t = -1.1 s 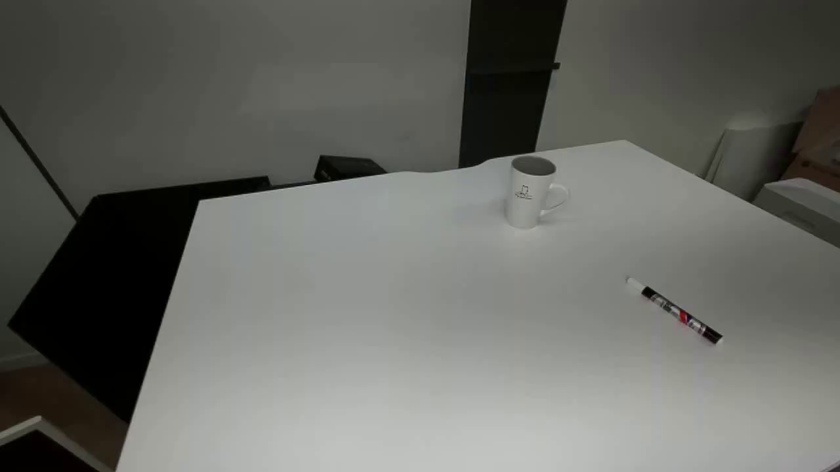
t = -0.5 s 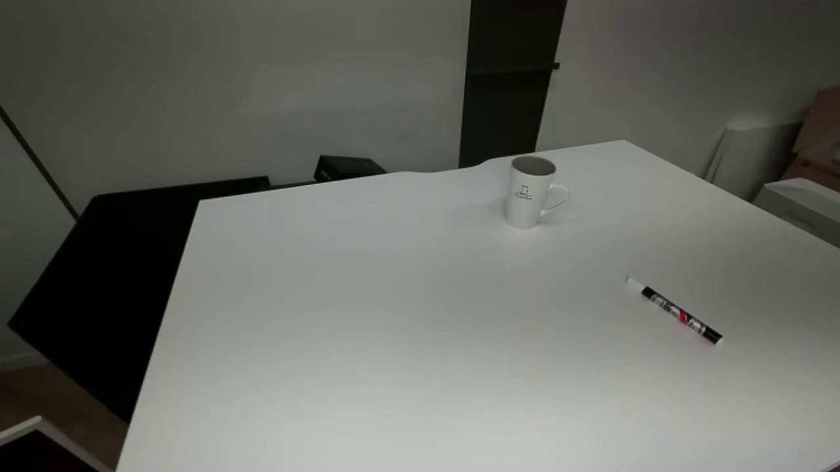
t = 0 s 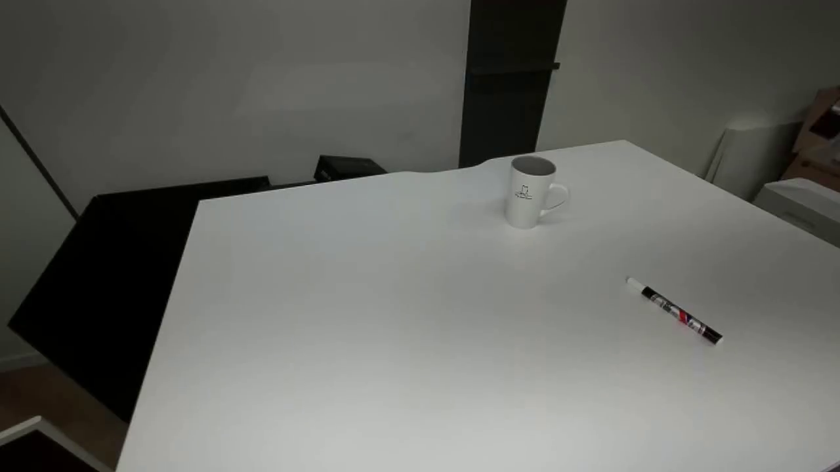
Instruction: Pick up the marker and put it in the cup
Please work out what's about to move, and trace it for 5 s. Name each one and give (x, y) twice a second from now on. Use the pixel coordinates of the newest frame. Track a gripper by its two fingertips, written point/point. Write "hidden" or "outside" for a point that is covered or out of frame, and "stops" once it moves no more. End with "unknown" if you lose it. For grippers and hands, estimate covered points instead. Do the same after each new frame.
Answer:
black and white marker: (675, 311) (675, 311) (675, 311) (675, 311) (675, 311) (675, 311) (690, 307) (716, 290) (718, 232) (712, 135) (686, 84)
gripper: outside/(823, 131) (794, 179)/(768, 196) (728, 226)/(703, 244) (678, 244)/(652, 266) (659, 258)/(631, 281) (659, 266)/(630, 286) (665, 272)/(648, 281) (697, 273)/(684, 277) (699, 206)/(685, 209) (712, 94)/(697, 97) (704, 47)/(689, 46)

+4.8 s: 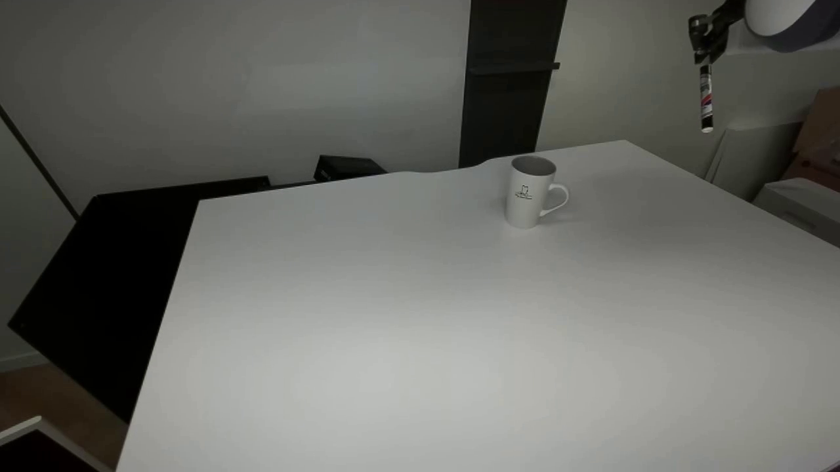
black and white marker: (705, 89) (658, 76) hidden hidden hidden hidden hidden hidden (535, 181) stops
gripper: (712, 55)/(697, 56) (681, 40)/(667, 36) (610, 29)/(598, 23) (567, 66)/(556, 60) (564, 88)/(552, 83) (566, 84)/(554, 79) (572, 75)/(559, 71) (573, 87)/(561, 82) (577, 104)/(564, 100) (593, 112)/(558, 103) (595, 110)/(547, 102)

